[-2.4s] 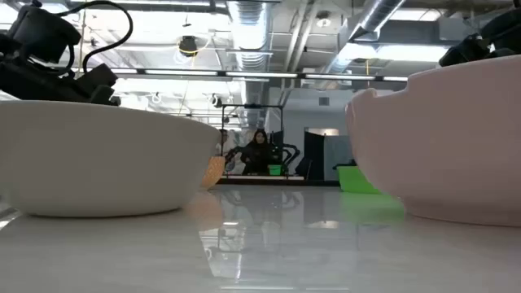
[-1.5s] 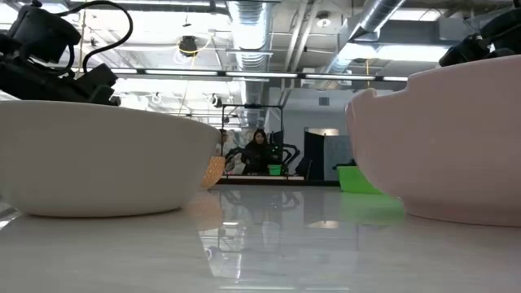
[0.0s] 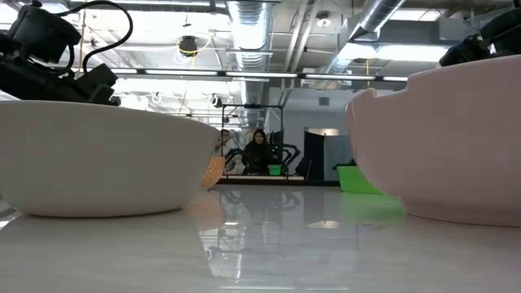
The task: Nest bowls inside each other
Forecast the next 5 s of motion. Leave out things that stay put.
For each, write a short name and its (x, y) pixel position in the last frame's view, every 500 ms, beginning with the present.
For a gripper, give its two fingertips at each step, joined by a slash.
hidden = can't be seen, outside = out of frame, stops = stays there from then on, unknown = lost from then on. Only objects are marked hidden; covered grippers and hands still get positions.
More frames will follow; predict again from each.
white bowl: (104, 158) (104, 158) (104, 158) (104, 158) (104, 158) (105, 158) (110, 157) (146, 134) (313, 25) (431, 30) (458, 67)
right gripper: (401, 120)/(396, 124) (396, 63)/(394, 66) (357, 44)/(357, 50) (283, 78)/(290, 83) (209, 111)/(223, 116) (152, 141)/(170, 146) (163, 155)/(175, 158) (197, 141)/(206, 147) (342, 43)/(346, 58) (447, 51)/(441, 63) (468, 85)/(459, 93)

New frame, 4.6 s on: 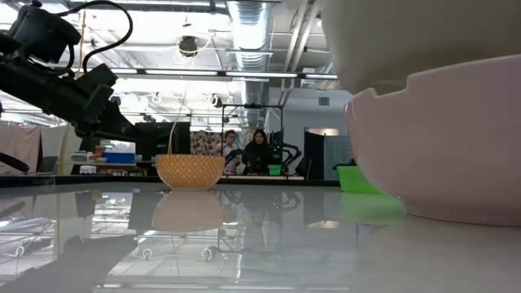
white bowl: (452, 37) (460, 75) hidden hidden hidden hidden hidden hidden hidden hidden hidden
orange patterned bowl: (190, 171) (190, 171) (190, 171) (190, 171) (190, 171) (190, 171) (190, 171) (190, 171) (195, 164) (203, 151) (275, 52)
right gripper: (466, 59)/(457, 68) (468, 91)/(460, 99) (463, 122)/(454, 128) (436, 115)/(428, 124) (377, 66)/(382, 84) (320, 71)/(329, 88) (263, 113)/(272, 121) (207, 155)/(215, 154) (187, 169)/(194, 165) (190, 164)/(196, 160) (264, 46)/(268, 43)

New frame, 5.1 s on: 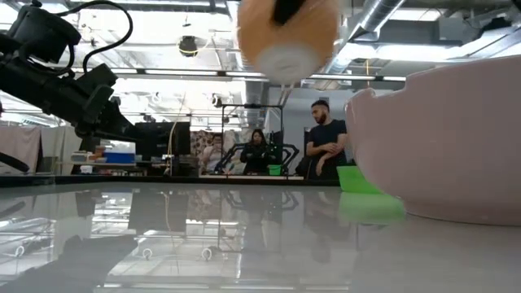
orange patterned bowl: (289, 33) (425, 16) (454, 43) (460, 50) (452, 84) (454, 107) (454, 124) hidden hidden hidden hidden
right gripper: (279, 23)/(282, 20) outside (442, 63)/(440, 55) (445, 57)/(442, 51) (430, 97)/(428, 90) (447, 119)/(440, 113) (450, 135)/(440, 130) (465, 117)/(445, 115) (393, 68)/(393, 63) (337, 102)/(328, 101) (351, 153)/(333, 153)

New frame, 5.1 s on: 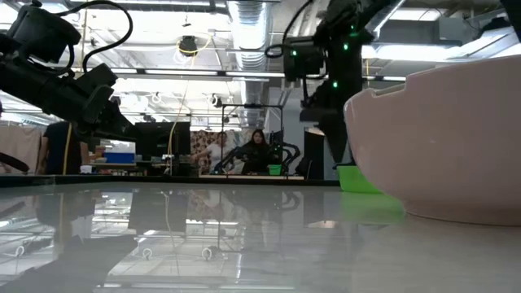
green plastic bowl: (370, 179) (370, 179) (370, 175) (363, 98) (380, 43) (434, 48) (465, 57) (463, 75) (460, 92) (464, 105) (464, 113)
right gripper: (357, 164)/(338, 164) (345, 180)/(353, 177) (349, 179)/(356, 175) (344, 91)/(348, 87) (367, 28)/(369, 25) (438, 34)/(434, 33) (477, 48)/(470, 47) (467, 73)/(461, 70) (457, 98)/(452, 94) (472, 114)/(464, 110) (477, 121)/(462, 117)

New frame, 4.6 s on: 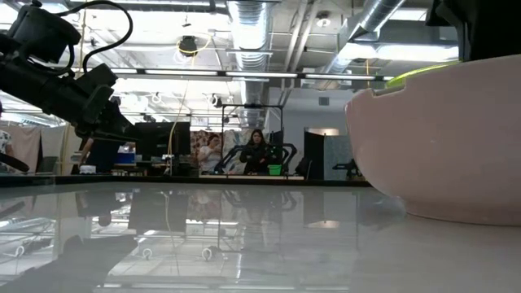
right gripper: (475, 118)/(466, 114) (477, 122)/(461, 118) outside outside outside (325, 52)/(331, 48) (363, 59)/(367, 60) (381, 91)/(382, 94) (393, 116)/(390, 120) (399, 127)/(395, 130) (401, 128)/(396, 131)

